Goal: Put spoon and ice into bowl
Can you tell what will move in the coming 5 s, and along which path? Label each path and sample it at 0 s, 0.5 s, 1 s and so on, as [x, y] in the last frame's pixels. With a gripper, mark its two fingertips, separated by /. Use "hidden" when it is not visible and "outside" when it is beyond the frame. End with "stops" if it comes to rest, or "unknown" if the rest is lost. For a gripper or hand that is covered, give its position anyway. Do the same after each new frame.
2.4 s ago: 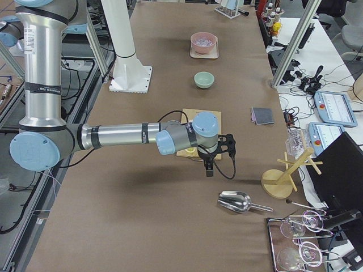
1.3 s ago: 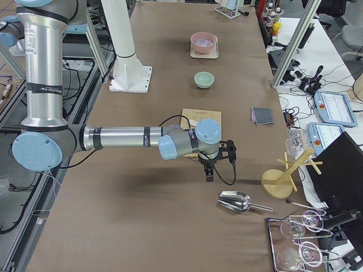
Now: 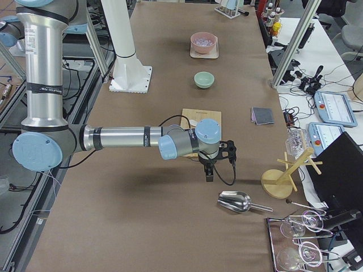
white spoon: [199, 125] hidden hidden [199, 125] [199, 125] [199, 125] [200, 122] [204, 113] [208, 104] [211, 96] [210, 91]
robot's left gripper: outside/[208, 1] outside/[209, 2] outside/[215, 1] [222, 6]/[219, 9] [223, 11]/[220, 15] [223, 15]/[220, 19] [222, 15]/[219, 19] [223, 15]/[219, 19] [222, 19]/[217, 22] [217, 25]/[211, 27] [213, 27]/[205, 29]
robot's right gripper: [207, 159]/[209, 178] [206, 154]/[208, 173] [212, 136]/[214, 153] [213, 121]/[214, 136] [210, 114]/[209, 126] [206, 120]/[205, 129] [205, 124]/[204, 130] [204, 125]/[204, 127] [210, 110]/[210, 112] [216, 92]/[215, 94] [217, 83]/[215, 84]

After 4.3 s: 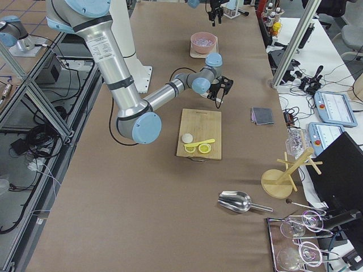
white spoon: [211, 97] [211, 92] [210, 87] [210, 83] [207, 82] [207, 82] [207, 83] [207, 83] [207, 83] hidden hidden
robot's left gripper: [219, 23]/[213, 26] [214, 27]/[207, 29] [210, 29]/[203, 31] [207, 34]/[200, 35] [206, 37]/[199, 38] [206, 38]/[199, 38] [205, 38]/[200, 39] [204, 38]/[201, 39] [208, 36]/[205, 37] [205, 52]/[202, 52] [204, 69]/[201, 70]
robot's right gripper: [215, 98]/[213, 100] [217, 85]/[216, 86] [214, 80]/[213, 82] [214, 79]/[211, 82] [218, 75]/[209, 84] [216, 72]/[206, 81] [214, 73]/[205, 82] [214, 72]/[205, 82] [212, 75]/[203, 84] [214, 86]/[206, 96] [216, 102]/[210, 114]

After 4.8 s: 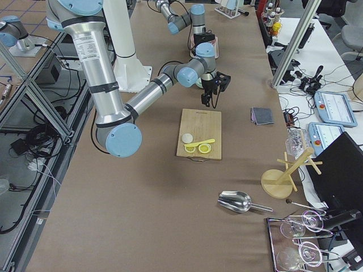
robot's left gripper: [202, 62]/[200, 63] [206, 70]/[199, 73] [210, 54]/[202, 60] [213, 28]/[210, 34] [212, 9]/[212, 14] [206, 0]/[205, 6] [204, 0]/[204, 6] [204, 0]/[203, 6] outside/[205, 3] stops
robot's right gripper: [215, 95]/[208, 106] [216, 105]/[210, 116] [214, 109]/[209, 121] [215, 117]/[212, 131] [219, 128]/[218, 144] [221, 142]/[222, 159] [222, 148]/[223, 166] [220, 150]/[222, 168] [216, 156]/[219, 174] stops

